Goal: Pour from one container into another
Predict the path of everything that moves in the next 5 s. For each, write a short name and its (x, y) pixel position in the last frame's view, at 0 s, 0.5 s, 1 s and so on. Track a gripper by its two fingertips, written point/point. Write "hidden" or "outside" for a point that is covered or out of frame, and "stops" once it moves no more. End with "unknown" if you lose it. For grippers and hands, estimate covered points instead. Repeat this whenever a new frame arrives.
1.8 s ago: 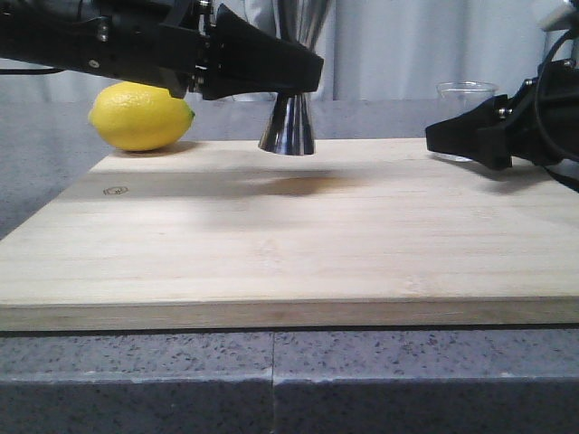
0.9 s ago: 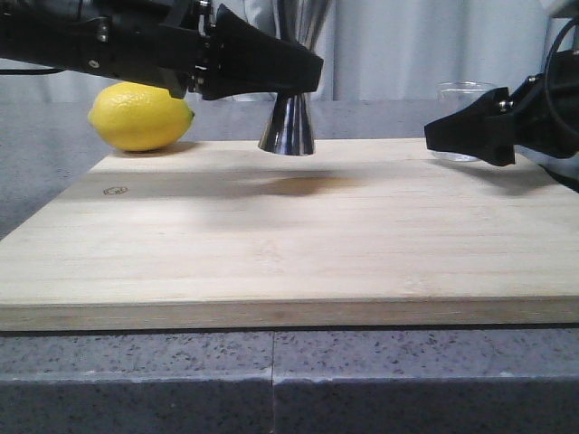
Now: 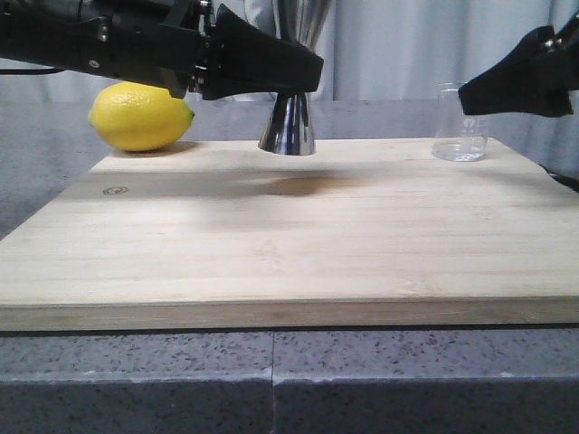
steel double-cone jigger: (295, 66) (295, 65) (278, 54) (263, 21) (250, 17) (243, 40) (238, 68) (216, 61) (207, 84) (205, 91) (204, 93)
robot's left gripper: (319, 73)/(322, 74) (320, 71)/(322, 72) (295, 61)/(298, 62) (288, 16)/(290, 16) (270, 20)/(271, 21) (265, 50)/(267, 51) (261, 72)/(262, 74) (233, 65)/(235, 67) (228, 93)/(230, 96) (226, 100)/(228, 103) (226, 102)/(228, 105)
robot's right gripper: (472, 94)/(511, 81) outside outside stops

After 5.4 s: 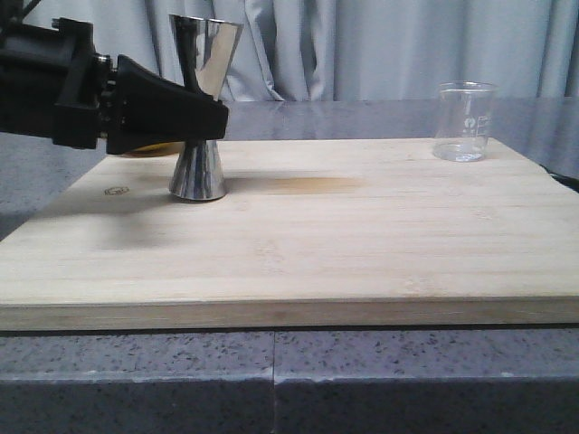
steel double-cone jigger: (202, 108) (202, 108) (202, 108) (202, 108) (204, 93) (214, 74) (227, 59) (235, 42) (238, 24) (240, 10) (247, 3)
robot's left gripper: (223, 115)/(225, 119) (223, 117)/(224, 121) (223, 117)/(224, 121) (223, 117)/(224, 121) (223, 115)/(225, 119) (232, 66)/(234, 69) (253, 58)/(255, 61) (253, 58)/(255, 61) (256, 39)/(258, 41) (259, 12)/(262, 15) outside

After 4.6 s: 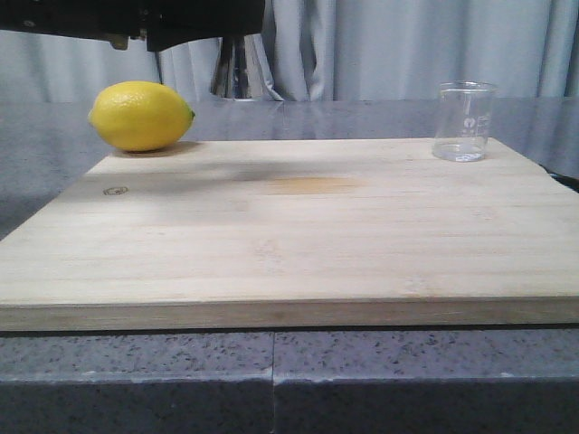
steel double-cone jigger: (241, 8) (249, 2) (260, 0) (266, 9) (261, 29) (251, 58) (240, 70) (229, 83) (228, 89) (228, 90) (228, 94)
robot's left gripper: (260, 10)/(262, 12) outside (274, 0)/outside (286, 10)/(289, 9) (281, 27)/(284, 26) (272, 70)/(274, 70) (266, 86)/(268, 88) (248, 90)/(250, 93) (248, 99)/(251, 102) (248, 98)/(251, 102) (250, 114)/(252, 118)

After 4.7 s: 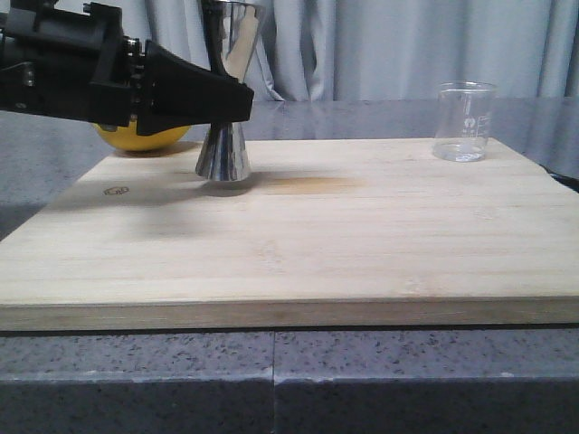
steel double-cone jigger: (228, 90) (228, 97) (228, 103) (226, 107) (224, 108) (223, 108) (222, 109) (221, 110) stops
robot's left gripper: (248, 98)/(251, 102) (250, 114)/(252, 118) (250, 115)/(252, 118) (248, 119)/(250, 122) (246, 123)/(249, 127) (246, 124)/(249, 128) (246, 124)/(248, 128) (245, 128)/(247, 131) (245, 128)/(248, 132) (240, 151)/(244, 159) (226, 148)/(231, 156)

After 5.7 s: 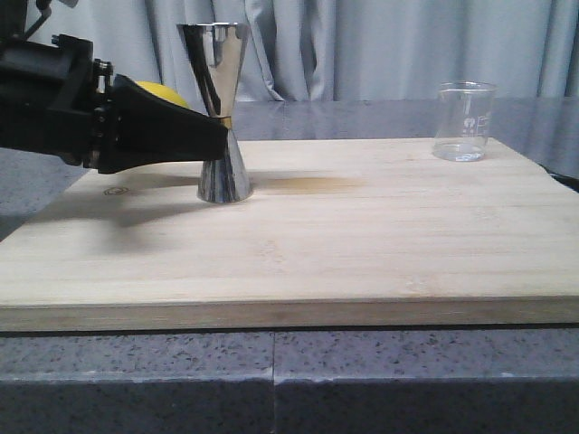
robot's left gripper: (218, 136)/(222, 143) (209, 123)/(212, 130) (146, 57)/(147, 61) outside outside outside outside stops

